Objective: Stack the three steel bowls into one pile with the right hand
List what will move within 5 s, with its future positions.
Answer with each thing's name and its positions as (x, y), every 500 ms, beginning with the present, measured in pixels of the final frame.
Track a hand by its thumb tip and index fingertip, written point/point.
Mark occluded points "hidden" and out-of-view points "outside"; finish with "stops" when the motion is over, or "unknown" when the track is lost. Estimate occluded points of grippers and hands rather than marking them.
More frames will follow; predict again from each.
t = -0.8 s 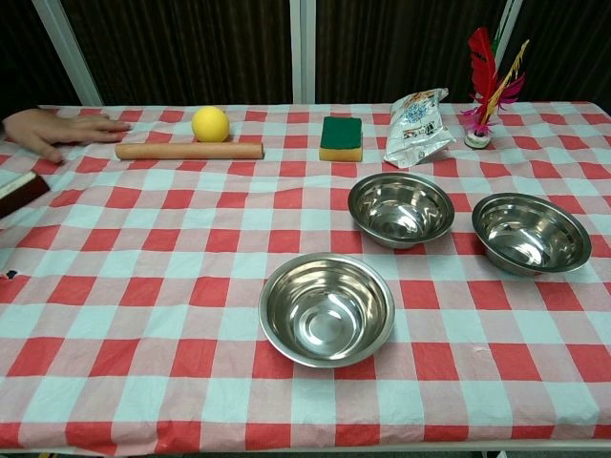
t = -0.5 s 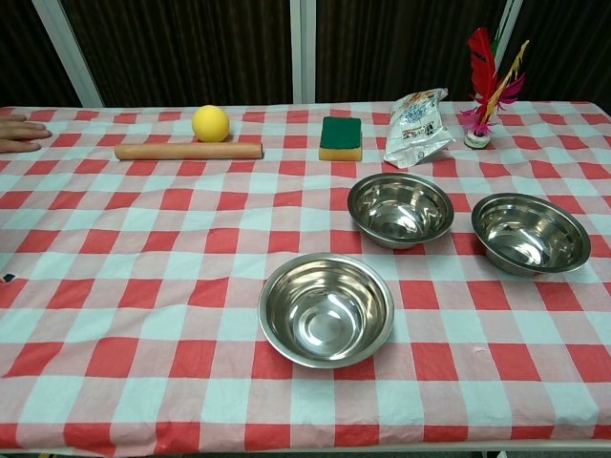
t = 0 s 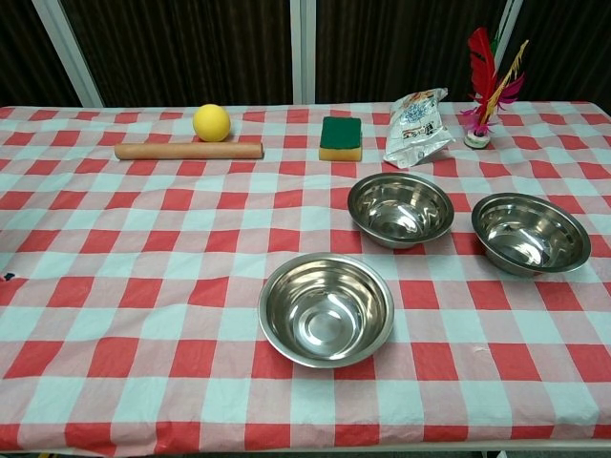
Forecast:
steel bowl: (531, 234) (531, 234) (531, 234) (527, 229) (534, 211) (471, 194) (404, 187) (399, 206) stops
right five-fingered robot hand: outside (609, 262)/(571, 203) (570, 293)/(515, 232) (537, 272)/(525, 248) (541, 243)/(538, 225) (486, 219)/(483, 198) (436, 205)/(416, 173) (455, 254)/(370, 185) (450, 322)/(345, 249) (426, 349)/(336, 298) (395, 347)/(335, 313)

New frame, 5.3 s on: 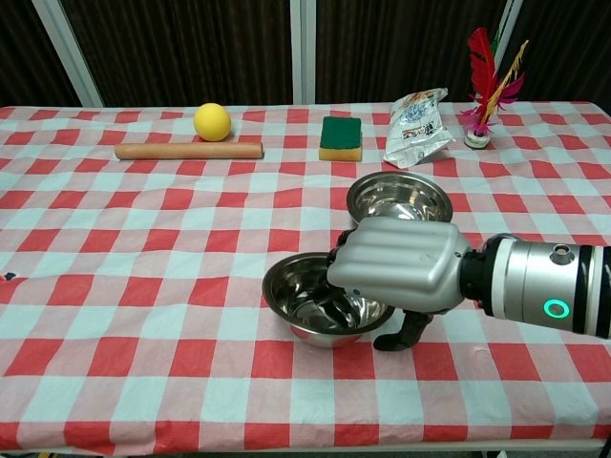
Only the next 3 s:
steel bowl: (328, 300) (330, 280) (323, 246) (386, 163) (404, 177) (399, 204) (399, 204)
right five-fingered robot hand: (376, 344)/(346, 320) (366, 333)/(362, 317) (359, 303)/(356, 287) (415, 219)/(413, 203) (445, 215)/(407, 175) (461, 221)/(371, 142) outside

